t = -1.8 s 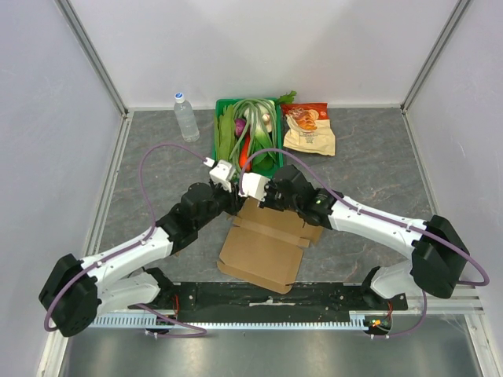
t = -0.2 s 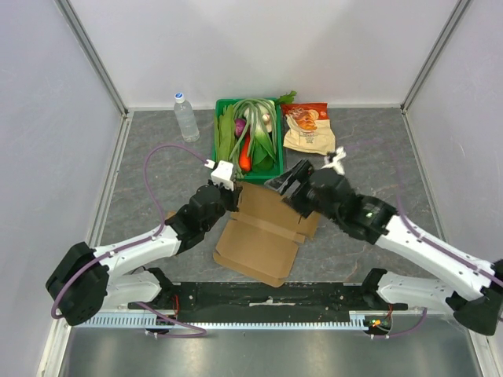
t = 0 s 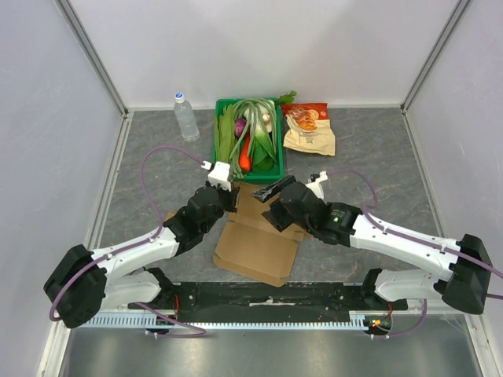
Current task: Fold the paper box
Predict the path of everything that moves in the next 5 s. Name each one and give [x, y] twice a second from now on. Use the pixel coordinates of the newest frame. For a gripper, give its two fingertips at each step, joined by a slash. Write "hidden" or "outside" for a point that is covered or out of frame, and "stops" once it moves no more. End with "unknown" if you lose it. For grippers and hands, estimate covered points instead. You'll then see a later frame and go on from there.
brown cardboard box: [263, 233] [259, 232] [258, 232] [263, 230] [272, 227] [279, 228] [283, 229] [285, 231] stops
robot's left gripper: [238, 186]/[238, 186] [233, 186]/[233, 186] [235, 186]/[235, 186] [237, 186]/[237, 186] [235, 192]/[242, 194] [216, 198]/[225, 196] [237, 198]/[244, 199] [241, 209]/[248, 211] [244, 211]/[249, 212] [240, 209]/[250, 211] [248, 206]/[256, 209]
robot's right gripper: [254, 193]/[264, 211] [281, 186]/[285, 201] [278, 186]/[281, 197] [276, 184]/[277, 189] [281, 192]/[281, 192] [287, 192]/[287, 192] [286, 193]/[286, 193] [288, 194]/[288, 194] [288, 198]/[288, 198] stops

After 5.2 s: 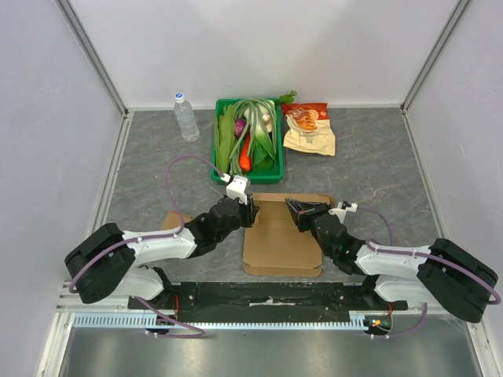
brown cardboard box: [284, 234] [283, 236] [283, 236] [287, 236] [286, 239] [281, 239] [272, 238] stops
robot's left gripper: [251, 204]/[257, 206] [250, 206]/[254, 207] [252, 206]/[252, 206] [250, 205]/[250, 205] [235, 219]/[254, 219] [228, 205]/[247, 207] [235, 201]/[251, 202] [237, 203]/[248, 204] [237, 202]/[249, 203] [227, 211]/[242, 213] [236, 217]/[244, 218]
robot's right gripper: [286, 200]/[286, 200] [285, 202]/[285, 202] [286, 205]/[286, 205] [283, 208]/[283, 208] [288, 209]/[288, 209] [285, 207]/[285, 207] [270, 205]/[270, 205] [272, 207]/[273, 209] [288, 213]/[310, 210] [312, 208]/[337, 205] [310, 202]/[326, 200]

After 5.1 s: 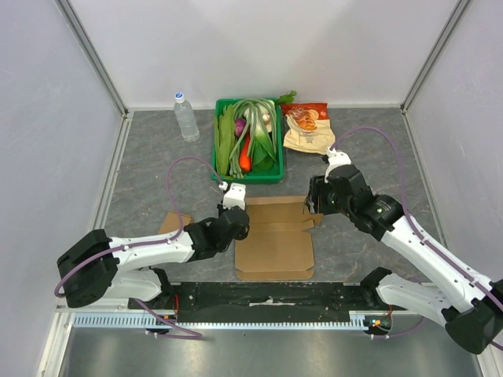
robot's left gripper: [237, 214]/[244, 215] [241, 213]/[241, 213] [239, 211]/[239, 211] [233, 212]/[233, 212] [232, 212]/[232, 212] [233, 213]/[233, 213] [234, 212]/[234, 212] [232, 212]/[232, 212] [228, 215]/[228, 215] stops
robot's right gripper: [306, 201]/[322, 198] [299, 199]/[310, 198] [302, 205]/[315, 204] [299, 204]/[311, 204] [293, 202]/[306, 201] [287, 204]/[299, 203] [285, 192]/[292, 196] [288, 195]/[288, 195] [303, 211]/[305, 211] [307, 214]/[307, 214] [292, 209]/[292, 209]

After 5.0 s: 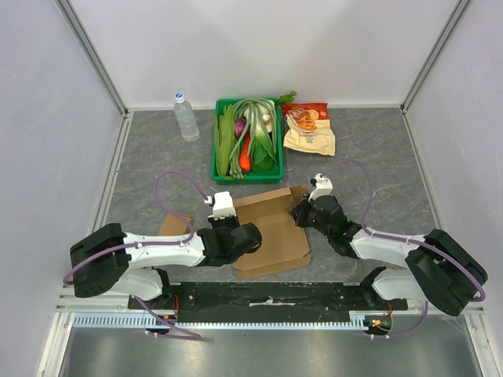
brown cardboard box: [270, 232] [270, 232] [268, 232] [266, 233] [266, 234] [260, 240] [260, 239] [266, 228] [267, 227] [267, 225] [268, 222]
robot's right gripper: [291, 209]/[291, 209] [307, 194]/[322, 190] [300, 192]/[306, 184] [295, 197]/[295, 197] [294, 201]/[297, 200] [284, 217]/[295, 207] [288, 222]/[304, 209] [318, 189]/[338, 184] [295, 202]/[303, 194] [286, 201]/[295, 192] [281, 194]/[288, 188]

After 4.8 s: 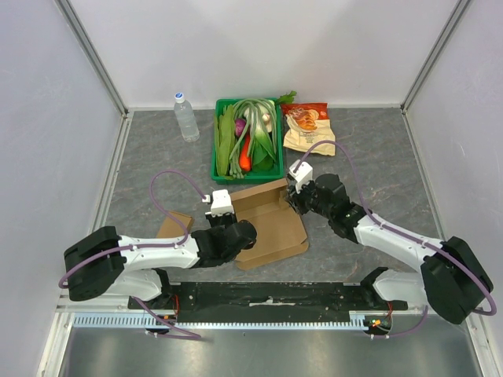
robot's right gripper: [284, 197]/[289, 193] [280, 188]/[287, 183] [278, 205]/[295, 190] [316, 192]/[331, 187] [298, 204]/[307, 197] [289, 202]/[295, 195] [285, 195]/[288, 192] [282, 190]/[287, 185] [284, 185]/[285, 185] [283, 185]/[283, 185] [288, 191]/[288, 191]

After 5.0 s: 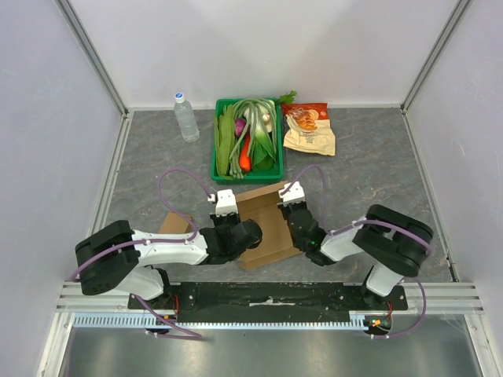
brown cardboard box: [270, 225] [272, 225] [272, 225] [271, 227] [269, 220] [263, 224] [265, 229] [267, 228] [262, 226] [260, 222] [275, 225]
robot's left gripper: [229, 211]/[229, 211] [231, 211]/[231, 211] [230, 212]/[230, 212] [228, 214]/[228, 214] [229, 225]/[249, 225] [270, 255]/[280, 283] [272, 251]/[272, 252] [290, 226]/[290, 226] [263, 191]/[263, 191] [257, 187]/[257, 187] [215, 207]/[238, 198]
robot's right gripper: [289, 191]/[290, 190] [285, 192]/[291, 189] [287, 212]/[310, 208] [299, 232]/[306, 232] [300, 231]/[300, 231] [298, 234]/[298, 234] [293, 233]/[307, 236] [337, 176]/[362, 180] [301, 218]/[320, 205] [282, 220]/[288, 215] [302, 198]/[302, 198]

